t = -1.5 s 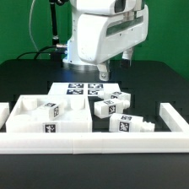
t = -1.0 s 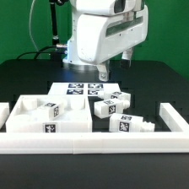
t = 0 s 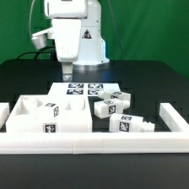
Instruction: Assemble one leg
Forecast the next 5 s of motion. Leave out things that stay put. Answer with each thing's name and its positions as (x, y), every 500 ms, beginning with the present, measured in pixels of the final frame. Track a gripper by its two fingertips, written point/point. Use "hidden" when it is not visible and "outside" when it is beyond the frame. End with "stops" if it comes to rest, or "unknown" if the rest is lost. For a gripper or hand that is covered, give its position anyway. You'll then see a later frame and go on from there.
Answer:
white square tabletop: (51, 114) (51, 114) (51, 114) (51, 114) (51, 114) (51, 113) (58, 114) (77, 118) (89, 120) stops
white table leg with tags: (52, 110) (52, 110) (52, 110) (52, 110) (52, 110) (52, 110) (59, 111) (76, 115) (88, 118) stops
white table leg with tags: (111, 108) (111, 108) (111, 108) (111, 108) (111, 108) (111, 108) (115, 108) (124, 109) (131, 110) stops
white table leg with tags: (130, 124) (130, 124) (130, 124) (130, 124) (130, 124) (130, 124) (134, 124) (143, 125) (149, 125) stops
gripper: (68, 81)/(67, 75) (57, 83)/(56, 77) (43, 94)/(45, 86) (42, 103)/(45, 94) (45, 108)/(48, 98) (47, 104)/(47, 103) (58, 106)/(58, 105) (74, 108)/(74, 108) (81, 110)/(81, 109) (80, 109)/(80, 103) (91, 87)/(99, 81)

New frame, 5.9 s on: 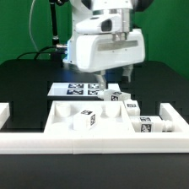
white table leg with tags: (116, 97) (116, 97) (116, 97) (116, 97) (116, 97) (116, 97) (116, 97) (116, 96) (116, 89) (116, 80) (115, 77)
gripper: (107, 88)/(124, 84) (117, 90)/(134, 85) (113, 83)/(132, 79) (107, 80)/(126, 74) (107, 87)/(126, 79) (104, 91)/(124, 87) (104, 93)/(124, 88) (103, 98)/(123, 93) (109, 99)/(120, 95) (109, 78)/(118, 75) (108, 87)/(117, 85)

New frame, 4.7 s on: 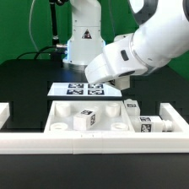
white table leg with tags: (116, 81) (115, 74) (116, 76) (115, 71) (106, 75) (102, 79) (119, 83) (127, 89) (133, 96) (128, 99) (126, 101)
gripper: (109, 80)/(119, 77) (107, 78)/(117, 76) (107, 79)/(117, 77) (106, 76)/(117, 74) (95, 78)/(107, 77) (89, 81)/(102, 81) (109, 88)/(123, 88) (111, 92)/(125, 92) (125, 101)/(139, 99) (116, 104)/(129, 102) (117, 105)/(130, 103)

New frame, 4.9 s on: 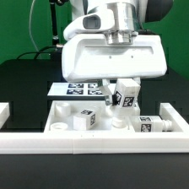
white square tabletop: (89, 120) (89, 120) (85, 120) stops
white table leg with tags: (125, 101) (128, 104) (123, 106) (119, 107) (120, 107) (121, 107) (121, 107) (121, 107) (121, 107) stops
white table leg with tags: (87, 118) (87, 118) (84, 118) stops
gripper: (116, 105)/(129, 103) (117, 109)/(130, 107) (113, 111)/(127, 110) (103, 108)/(130, 107) (104, 87)/(136, 86) (114, 92)/(146, 85) (110, 90)/(141, 82) (111, 92)/(142, 87) (106, 99)/(137, 94) (111, 98)/(130, 94) (114, 97)/(128, 95)

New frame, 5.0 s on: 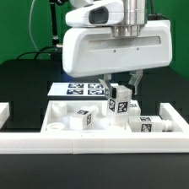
white square tabletop: (85, 120) (89, 120) stops
white table leg with tags: (84, 118) (87, 117) stops
gripper: (114, 97)/(128, 95) (113, 96)/(130, 96) (111, 96)/(126, 96) (115, 95)/(125, 97) (113, 94)/(128, 98) (109, 96)/(139, 98) (108, 97)/(144, 96) (104, 102)/(137, 98) (113, 101)/(128, 99) (112, 101)/(128, 100) (113, 100)/(127, 101)

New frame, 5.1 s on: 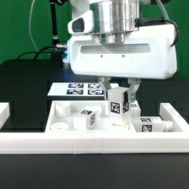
gripper: (114, 100)/(127, 101) (116, 100)/(127, 102) (107, 99)/(139, 101) (102, 100)/(137, 98) (104, 99)/(135, 95) (113, 98)/(127, 96) (114, 96)/(130, 96) (115, 96)/(129, 97) (118, 95)/(127, 98) (109, 95)/(136, 100) (104, 98)/(140, 99)

